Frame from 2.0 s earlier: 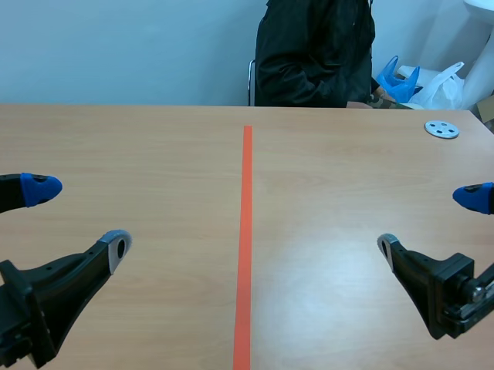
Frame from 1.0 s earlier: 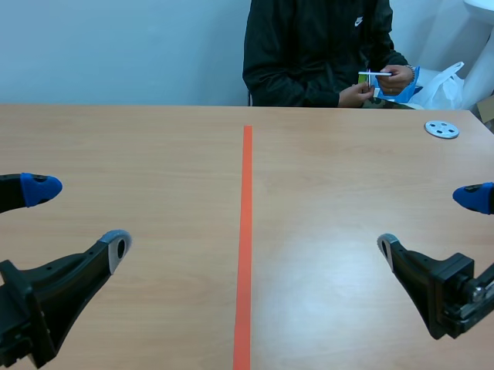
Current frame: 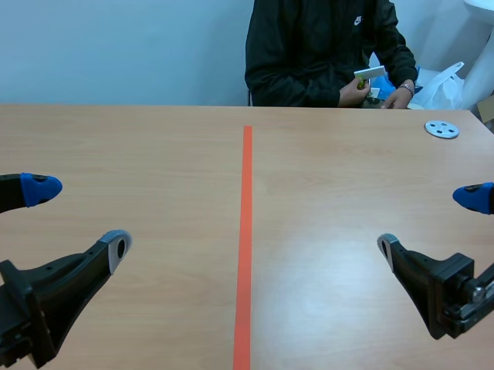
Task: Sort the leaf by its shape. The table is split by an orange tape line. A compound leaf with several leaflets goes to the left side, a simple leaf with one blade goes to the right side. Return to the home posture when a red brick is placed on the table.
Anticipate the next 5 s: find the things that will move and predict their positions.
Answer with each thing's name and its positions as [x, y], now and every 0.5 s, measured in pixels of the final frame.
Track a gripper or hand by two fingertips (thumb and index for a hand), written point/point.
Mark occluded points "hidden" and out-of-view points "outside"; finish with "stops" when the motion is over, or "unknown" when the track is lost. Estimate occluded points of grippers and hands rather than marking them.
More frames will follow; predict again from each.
white card with compound leaf: [370, 73] [345, 55] [236, 244] [243, 282] [242, 282] [242, 282] [242, 282] [242, 282] [242, 282] [241, 283] [246, 268]
hand on the left: [359, 79]/[369, 83] [334, 65]/[349, 72] [250, 229]/[215, 247] [292, 206]/[266, 222] [352, 112]/[348, 128] [364, 103]/[367, 108] stops
robot's right gripper: [387, 239]/[456, 198] [387, 239]/[456, 198] [387, 239]/[456, 198] [387, 239]/[456, 198] [387, 239]/[456, 198] [381, 249]/[446, 204] [315, 251]/[372, 203] [268, 285]/[316, 235] [226, 313]/[268, 256] [215, 317]/[249, 266] [231, 294]/[237, 285]

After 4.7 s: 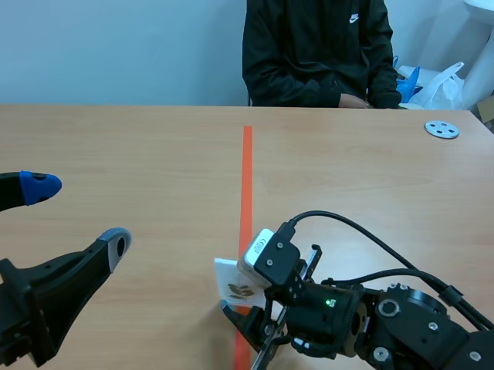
white card with compound leaf: [241, 283] [249, 258] [258, 234] [336, 188] [399, 166] [414, 177] [417, 197] stops
hand on the right: outside outside outside outside outside outside outside [383, 109]/[389, 111] [404, 88]/[411, 92] outside [391, 103]/[397, 108]
robot's right gripper: [225, 302]/[242, 278] [232, 292]/[236, 286] [234, 253]/[237, 250] [345, 179]/[348, 178] [395, 168]/[398, 168] [414, 182]/[417, 182] [407, 186]/[428, 186] [423, 149]/[470, 144] [403, 161]/[459, 143] [369, 217]/[432, 181] [348, 232]/[418, 197]

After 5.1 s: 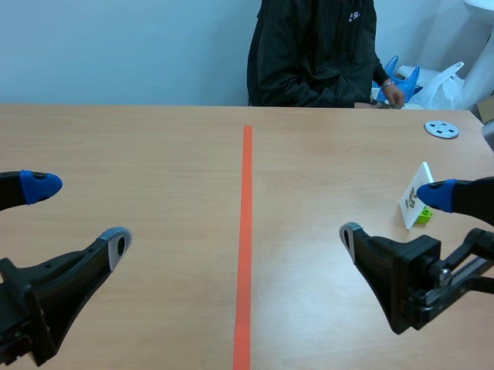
white card with maple leaf: hidden [370, 55] [329, 126] [287, 196] [245, 267] stops
hand on the left: [372, 106]/[374, 109] [363, 66]/[377, 66] [329, 127]/[326, 131] [296, 188]/[276, 196] [262, 250]/[226, 261] [301, 174]/[275, 194] [343, 124]/[335, 136] [366, 92]/[369, 101] [362, 93]/[365, 103] [361, 98]/[365, 107] [361, 99]/[366, 107]
hand on the right: [391, 103]/[397, 108] [379, 47]/[376, 57] outside outside outside outside outside [364, 99]/[367, 107] [359, 96]/[365, 107] stops
robot's left gripper: [46, 175]/[110, 215] [46, 175]/[110, 215] [46, 175]/[110, 215] [46, 175]/[110, 215] [46, 175]/[110, 215] [46, 175]/[110, 215] [53, 190]/[114, 233] [83, 207]/[136, 258] [139, 231]/[181, 281] [175, 240]/[213, 285] [219, 240]/[257, 285]
robot's right gripper: [348, 231]/[418, 196] [348, 231]/[418, 196] [348, 231]/[418, 196] [348, 231]/[418, 196] [348, 231]/[418, 196] [348, 231]/[418, 196] [348, 231]/[418, 196] [348, 231]/[418, 196] [348, 231]/[418, 196] [358, 225]/[429, 191] [359, 224]/[430, 191]

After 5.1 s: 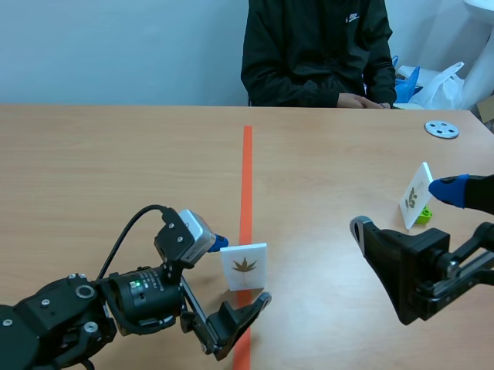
white card with maple leaf: [245, 267] [245, 267] [245, 268] [245, 267] [210, 186] [106, 123] [56, 134] [34, 163] [30, 183] [33, 194] [39, 200]
hand on the right: [360, 99]/[367, 108] [360, 99]/[367, 108] [360, 99]/[367, 108] [360, 99]/[367, 108] [360, 99]/[367, 108] [360, 99]/[367, 108] [360, 99]/[367, 108] [383, 88]/[379, 102] [393, 89]/[391, 99] [388, 100]/[395, 101] [388, 104]/[397, 108]
robot's left gripper: [224, 237]/[263, 281] [238, 247]/[268, 279] [244, 254]/[254, 265] [247, 256]/[249, 258] [227, 177]/[228, 177] [95, 106]/[96, 106] [61, 139]/[62, 139] [29, 157]/[30, 157] [32, 173]/[33, 173] [36, 193]/[37, 193] [21, 188]/[46, 183]

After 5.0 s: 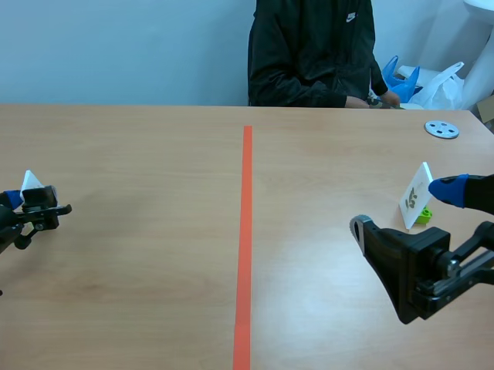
tall white card with narrow leaf: hidden hidden [374, 55] [368, 51] [324, 65] [278, 142] [247, 250] [243, 254] stops
hand on the left: [366, 103]/[369, 108] [365, 89]/[373, 93] [364, 74]/[376, 77] [352, 65]/[366, 66] [316, 83]/[322, 96] [285, 157]/[272, 174] [264, 257]/[230, 267] [288, 207]/[251, 215] [344, 129]/[336, 137] [367, 99]/[370, 107] [367, 100]/[369, 107]
hand on the right: [388, 104]/[397, 108] [388, 77]/[392, 85] [388, 51]/[387, 62] [387, 40]/[380, 59] outside outside outside outside outside outside outside
robot's left gripper: [21, 188]/[46, 183] outside/[38, 137] [51, 122]/[96, 157] [83, 193]/[131, 242] [60, 186]/[118, 221] [61, 187]/[118, 222] [62, 191]/[119, 226] [63, 195]/[120, 231] [70, 203]/[125, 247] [103, 228]/[150, 271] [162, 242]/[198, 292]

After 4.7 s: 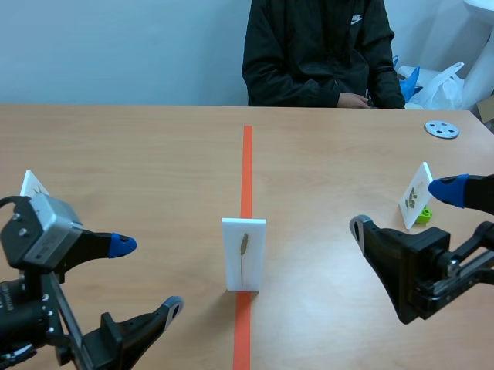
tall white card with narrow leaf: [243, 254] [243, 254] [243, 254] [243, 254] [243, 254] [234, 245] [226, 235] [196, 218] [89, 186] [20, 209] [14, 224]
robot's left gripper: [130, 239]/[172, 285] [174, 242]/[209, 292] [214, 235]/[247, 286] [231, 230]/[263, 280] [237, 237]/[256, 265] [243, 239]/[253, 254] [248, 240]/[251, 244] [219, 213]/[220, 213] [85, 176]/[86, 176] [11, 186]/[12, 186] outside/[0, 200]
robot's right gripper: [359, 223]/[430, 190] [359, 223]/[430, 190] [359, 223]/[430, 190] [359, 224]/[430, 191] [359, 224]/[430, 191] [359, 224]/[430, 191] [359, 224]/[430, 191] [359, 224]/[430, 191] [359, 224]/[430, 191] [358, 211]/[430, 179] [358, 210]/[430, 178]

